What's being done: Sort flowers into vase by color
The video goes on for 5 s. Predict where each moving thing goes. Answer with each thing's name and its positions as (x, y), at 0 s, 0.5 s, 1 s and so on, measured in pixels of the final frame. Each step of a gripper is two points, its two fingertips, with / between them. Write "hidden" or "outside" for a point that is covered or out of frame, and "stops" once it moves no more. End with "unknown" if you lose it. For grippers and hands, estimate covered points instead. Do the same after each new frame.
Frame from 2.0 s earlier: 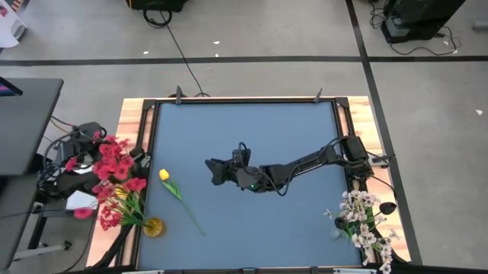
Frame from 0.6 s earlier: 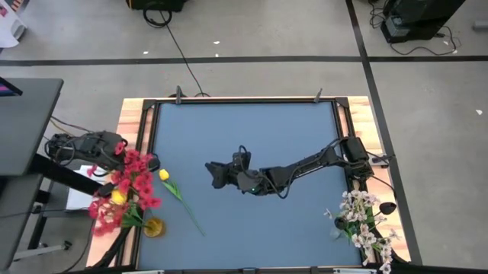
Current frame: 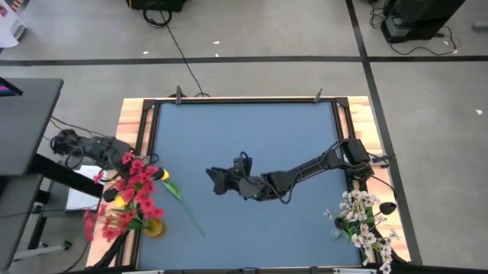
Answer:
red flower sprig: (136, 188) (122, 195) (124, 198) (126, 201) stops
robot's left gripper: (147, 209)/(147, 209) (137, 216)/(130, 218) (135, 213)/(114, 219) (133, 200)/(112, 209) (141, 166)/(127, 181) (148, 142)/(142, 158) (165, 147)/(165, 163) (170, 152)/(178, 159) (187, 166)/(197, 169) (182, 181)/(193, 179) (173, 192)/(185, 190)
robot's right gripper: (206, 170)/(211, 169) (204, 178)/(209, 176) (205, 183)/(210, 178) (196, 180)/(201, 171) (180, 194)/(186, 183) (185, 209)/(188, 198) (187, 202)/(190, 191) (196, 163)/(203, 155) (214, 124)/(219, 115) (216, 112)/(221, 104) (219, 108)/(224, 100)

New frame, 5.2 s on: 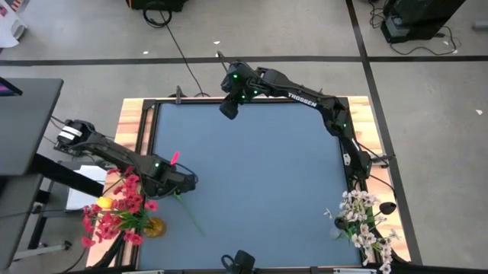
yellow tulip: (178, 197) (184, 186) (190, 176) (168, 189) (141, 208) (134, 214) (141, 217) (141, 223) (139, 227) stops
red flower sprig: (128, 203) (127, 203) (127, 202) (121, 203) (114, 204) (109, 204) (114, 204) (113, 210) (112, 215) stops
red flower sprig: (109, 225) (109, 225) (109, 225) (109, 226) (108, 228) (103, 222) (107, 228) (112, 237) (115, 243) stops
robot's left gripper: (172, 193)/(183, 191) (177, 189)/(178, 189) (194, 175)/(195, 175) (177, 188)/(177, 188) (141, 214)/(141, 214) (140, 217)/(139, 218) (149, 219)/(148, 220) (158, 224)/(157, 224) (151, 227)/(150, 228) (141, 233)/(140, 234) (141, 233)/(140, 233)
robot's right gripper: (219, 108)/(224, 100) (220, 108)/(224, 101) (224, 121)/(228, 116) (219, 136)/(225, 132) (219, 155)/(227, 152) (220, 168)/(228, 166) (220, 169)/(229, 167) (224, 169)/(232, 166) (225, 171)/(233, 167) (225, 172)/(233, 169) (226, 175)/(234, 172)

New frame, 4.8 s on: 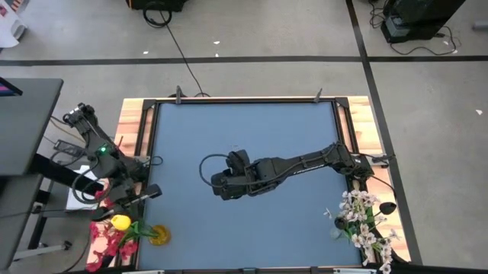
yellow tulip: (135, 228) (142, 232) (146, 236) (149, 254) stops
robot's left gripper: (138, 232)/(136, 233) (145, 235)/(144, 236) (150, 233)/(135, 240) (146, 216)/(129, 227) (160, 187)/(151, 198) (200, 163)/(196, 169) (217, 141)/(216, 144) (219, 136)/(219, 136) (218, 149)/(218, 149) (204, 155)/(204, 156) (196, 159)/(196, 159)
robot's right gripper: (225, 174)/(234, 171) (226, 178)/(234, 175) (227, 181)/(235, 178) (228, 184)/(236, 181) (228, 174)/(236, 171) (236, 160)/(238, 158) (229, 140)/(229, 140) (228, 119)/(228, 119) (259, 122)/(259, 122) (285, 138)/(285, 137) (301, 142)/(301, 142)

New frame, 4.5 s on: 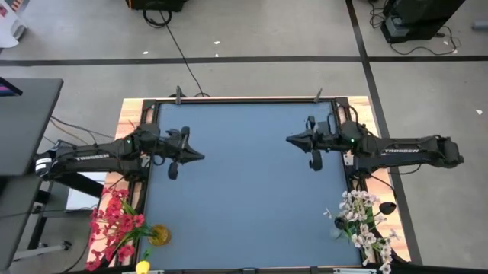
robot's left gripper: (204, 157)/(204, 157) (195, 160)/(195, 160) (194, 161)/(194, 161) (189, 167)/(189, 167) stops
robot's right gripper: (286, 138)/(286, 138) (301, 143)/(301, 143) (306, 147)/(306, 147) (309, 151)/(309, 151) (307, 157)/(307, 157) stops

